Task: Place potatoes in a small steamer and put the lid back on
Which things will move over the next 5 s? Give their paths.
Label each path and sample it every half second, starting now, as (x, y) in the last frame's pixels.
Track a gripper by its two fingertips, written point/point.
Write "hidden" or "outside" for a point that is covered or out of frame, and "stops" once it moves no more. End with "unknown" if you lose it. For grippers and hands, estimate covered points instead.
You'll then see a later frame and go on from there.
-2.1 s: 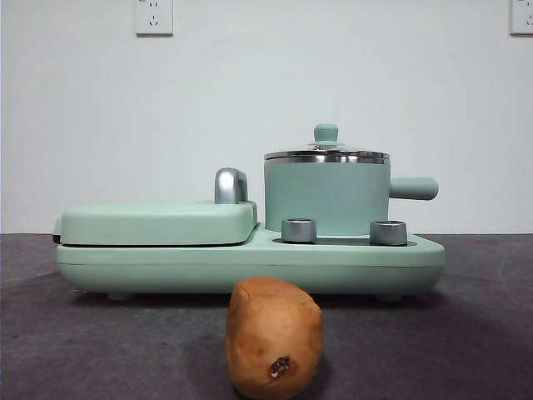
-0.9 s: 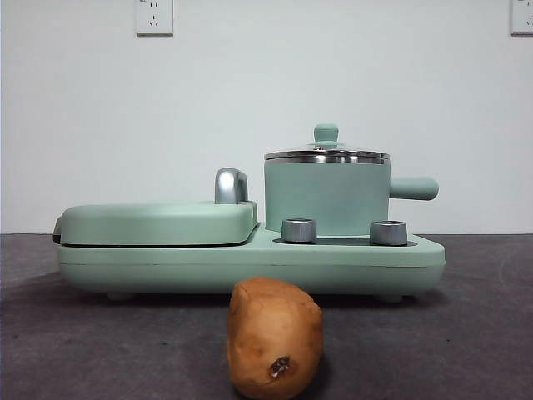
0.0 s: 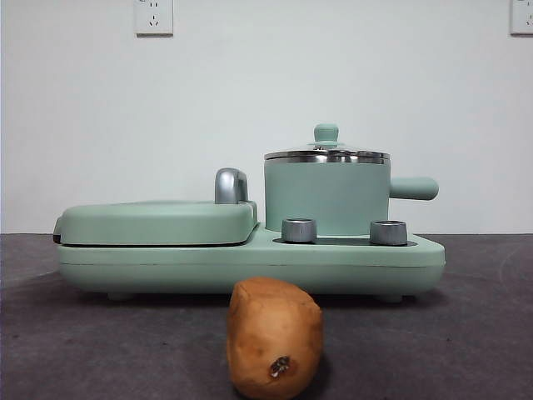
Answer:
glass lid with green knob: (326, 148) (326, 148) (326, 148) (326, 148) (326, 148) (326, 148) (325, 140) (308, 97) (256, 50) (224, 28) (216, 32)
left gripper: outside (217, 41)/(273, 1) (282, 85)/(339, 53) (303, 128)/(359, 111) (309, 143)/(357, 132) (314, 143)/(346, 136) (315, 132)/(338, 128) (295, 81)/(320, 78) (256, 38)/(281, 35) outside (208, 12)/(233, 11)
right gripper: outside outside outside outside outside outside outside outside outside (327, 94)/(420, 158) (237, 227)/(355, 264)

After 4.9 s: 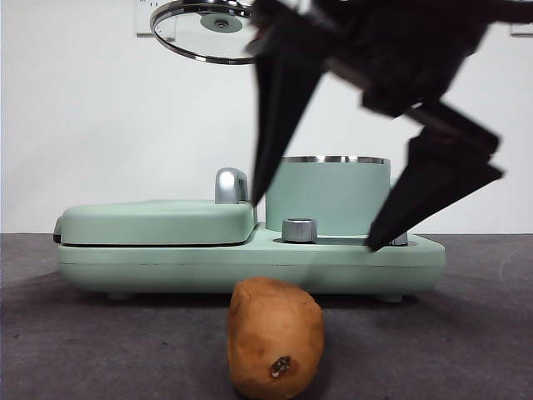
orange-brown potato: (274, 338) (274, 338) (272, 328) (262, 283) (275, 163) (322, 92) (334, 138) hidden hidden hidden hidden
glass lid with green knob: (218, 31) (211, 34) (206, 36) (198, 39) (183, 43) (173, 45) stops
left gripper: (209, 11)/(235, 10) (204, 14)/(230, 13) (198, 15)/(224, 14) (189, 18)/(215, 17) (175, 22)/(201, 21) (167, 23)/(193, 23) stops
right gripper: (254, 205)/(370, 249) (207, 282)/(328, 302) (219, 329)/(322, 337) (214, 294)/(302, 292) (238, 178)/(299, 183) (296, 103)/(335, 114) (311, 159)/(346, 164) (312, 187)/(347, 191) (299, 164)/(347, 171) (293, 76)/(348, 93) (312, 0)/(367, 11)

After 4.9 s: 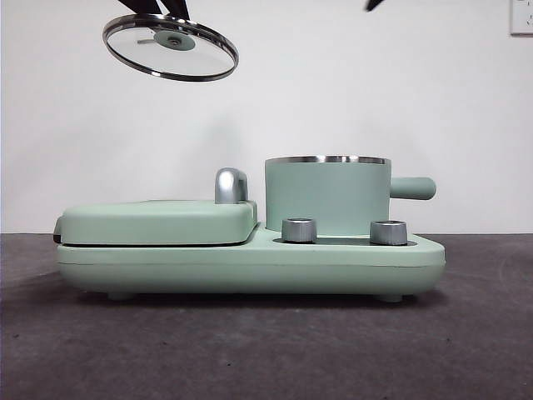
glass lid with green knob: (171, 47) (189, 44) (246, 74) (306, 94) (321, 127) (325, 133) (326, 143) (327, 146) stops
left gripper: (165, 26)/(191, 25) (181, 21)/(207, 20) (236, 52)/(261, 50) (295, 75)/(319, 72) (311, 112)/(335, 109) (314, 119)/(338, 115) (316, 133)/(340, 129) (316, 138)/(340, 134) (309, 139)/(342, 134) (260, 90)/(321, 71) outside

